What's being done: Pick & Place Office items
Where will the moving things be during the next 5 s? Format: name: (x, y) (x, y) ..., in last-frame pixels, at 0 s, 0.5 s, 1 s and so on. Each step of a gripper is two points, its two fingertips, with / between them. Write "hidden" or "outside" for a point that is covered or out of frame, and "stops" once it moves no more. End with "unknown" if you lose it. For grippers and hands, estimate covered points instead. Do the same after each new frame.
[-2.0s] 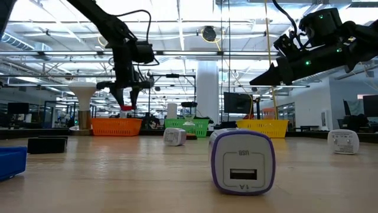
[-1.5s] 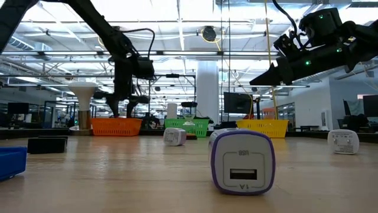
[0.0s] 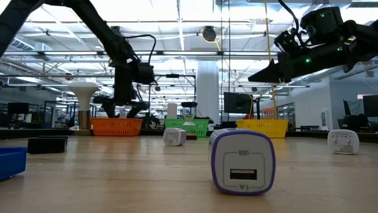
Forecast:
hourglass with black caps: (189, 121) (189, 121) (189, 121) (189, 121) (189, 121) (191, 120) (195, 118) (199, 116) (208, 109) (214, 106) (214, 101)
robot's left gripper: (114, 125)/(130, 127) (136, 101)/(142, 102) (169, 87)/(170, 87) (161, 96)/(162, 96) (167, 91)/(167, 91) (177, 118)/(180, 116) (187, 128)/(195, 124) (199, 122)/(204, 120) (218, 107)/(221, 104) (221, 105)/(224, 102) (222, 103)/(224, 100)
robot's right gripper: (248, 78)/(248, 78) (248, 77)/(248, 78) (248, 79)/(248, 79) (249, 82)/(249, 82) (246, 101)/(247, 102) (227, 93)/(230, 95) (229, 96)/(231, 97) (229, 97)/(232, 99) (223, 86)/(229, 93) (207, 85)/(216, 95) (204, 90)/(209, 95)

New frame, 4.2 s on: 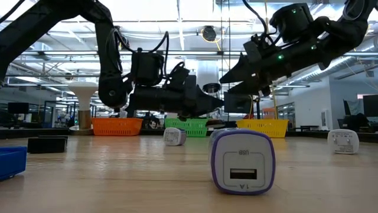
hourglass with black caps: (214, 106) (214, 105) (214, 98) (255, 107) (270, 111) (268, 113) (266, 115) (266, 119) (265, 120) stops
robot's left gripper: (221, 106)/(223, 102) (222, 105)/(224, 102) (220, 101)/(223, 96) (205, 103)/(208, 97) (203, 100)/(204, 99) (189, 100)/(189, 100) (189, 100)/(189, 100) (188, 102)/(189, 101) (188, 103)/(188, 102) (184, 104)/(184, 104) (184, 106)/(184, 105)
robot's right gripper: (219, 81)/(227, 92) (203, 90)/(211, 98) (205, 84)/(210, 89) (254, 91)/(260, 94) (264, 103)/(271, 104) (265, 104)/(272, 106) (255, 104)/(260, 105) (253, 108)/(261, 109) (253, 97)/(261, 99) (254, 76)/(255, 76) (247, 85)/(247, 85)

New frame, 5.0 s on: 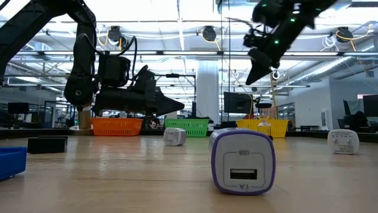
hourglass with black caps: (264, 122) (264, 122) (264, 122) (263, 126) (264, 130) (265, 131) (270, 131) (273, 131) (270, 127) (265, 122) (259, 117)
robot's right gripper: (247, 85)/(247, 85) (261, 100)/(261, 100) (269, 102)/(268, 101) (258, 109)/(260, 109) (263, 109)/(258, 108) (268, 130)/(255, 125) (270, 142)/(260, 138) (276, 119)/(266, 115) (283, 135)/(266, 130) (271, 139)/(263, 136) (240, 111)/(242, 110)

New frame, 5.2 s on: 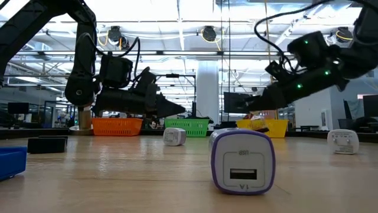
hourglass with black caps: (256, 115) (256, 121) (256, 121) (256, 121) (256, 121) (256, 121) (256, 121) (256, 121) (251, 95) (254, 88) (247, 112)
robot's right gripper: (245, 109)/(248, 108) (246, 115)/(250, 114) (247, 100)/(252, 101) (245, 75)/(248, 77) (255, 85)/(258, 86) (252, 100)/(262, 100) (253, 114)/(262, 112) (255, 115)/(261, 114) (251, 88)/(257, 89) (251, 84)/(256, 84) (246, 106)/(248, 104)

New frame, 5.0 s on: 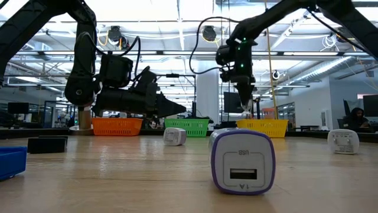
hourglass with black caps: (247, 112) (249, 120) (249, 121) hidden hidden hidden hidden hidden hidden hidden hidden
robot's left gripper: (186, 109)/(186, 109) (186, 109)/(186, 109) (186, 109)/(186, 109) (186, 109)/(186, 109) (186, 109)/(186, 108) (191, 99)/(192, 98) (176, 85)/(176, 84) (121, 78)/(123, 77) (39, 98)/(81, 96) (27, 120)/(76, 120) (31, 148)/(73, 145)
robot's right gripper: (246, 106)/(248, 104) (251, 114)/(252, 112) (252, 118)/(253, 115) (254, 111)/(254, 106) (250, 80)/(252, 79) (251, 84)/(252, 84) (249, 80)/(249, 80) (248, 74)/(248, 74) (248, 71)/(248, 71) stops

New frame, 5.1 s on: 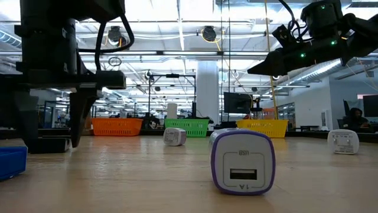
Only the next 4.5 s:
black rectangular block: (48, 145) (71, 124) (116, 102) (116, 110) (112, 116) (113, 120) hidden hidden hidden hidden
robot's left gripper: (32, 149)/(70, 147) (64, 124)/(81, 124) (114, 102)/(123, 103) (115, 108)/(122, 109) (110, 114)/(118, 116) (108, 121)/(116, 124) (107, 121)/(116, 124) (106, 121)/(115, 125) (106, 120)/(117, 125) (118, 108)/(127, 112)

